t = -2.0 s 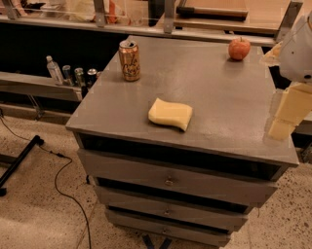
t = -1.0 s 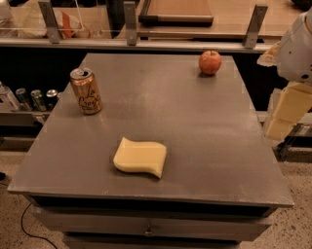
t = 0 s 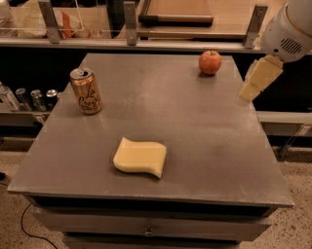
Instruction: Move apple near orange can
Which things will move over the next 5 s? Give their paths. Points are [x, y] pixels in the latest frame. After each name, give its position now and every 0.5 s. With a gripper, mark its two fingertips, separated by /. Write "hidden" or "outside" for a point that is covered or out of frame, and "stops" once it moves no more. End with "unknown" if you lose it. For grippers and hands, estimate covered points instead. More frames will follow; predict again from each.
robot gripper: [241, 102]/[253, 45] [235, 93]/[253, 47] [231, 88]/[251, 50] [225, 84]/[246, 52] [214, 78]/[236, 53] [208, 74]/[225, 53] [203, 71]/[218, 53] [198, 70]/[211, 53] [194, 68]/[205, 53] [197, 67]/[205, 55] [200, 66]/[205, 56]

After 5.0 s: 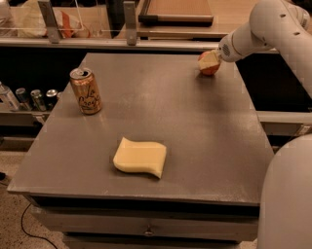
red apple: [209, 63] [208, 60] [204, 55] [191, 51] [172, 52] [171, 54] [163, 62] [152, 71] [140, 80] [130, 85] [120, 90]
robot gripper: [200, 66]/[205, 56] [199, 63]/[204, 53] [195, 59]/[200, 49] [183, 57]/[187, 45] [167, 59]/[168, 45] [166, 62]/[167, 48] [159, 70]/[159, 55] [150, 79]/[149, 65] [138, 89]/[136, 73] [129, 94]/[127, 79] [121, 99]/[118, 84]

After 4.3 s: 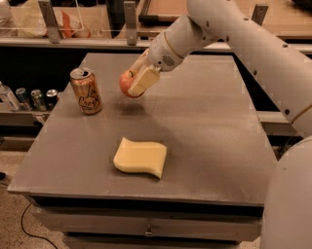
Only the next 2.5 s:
red apple: [133, 84] [123, 89] [118, 93] [115, 95] stops
robot gripper: [132, 92]/[130, 77] [124, 98]/[121, 82] [119, 101]/[116, 86] [117, 104]/[113, 89] [117, 106]/[114, 82] [118, 108]/[115, 76]

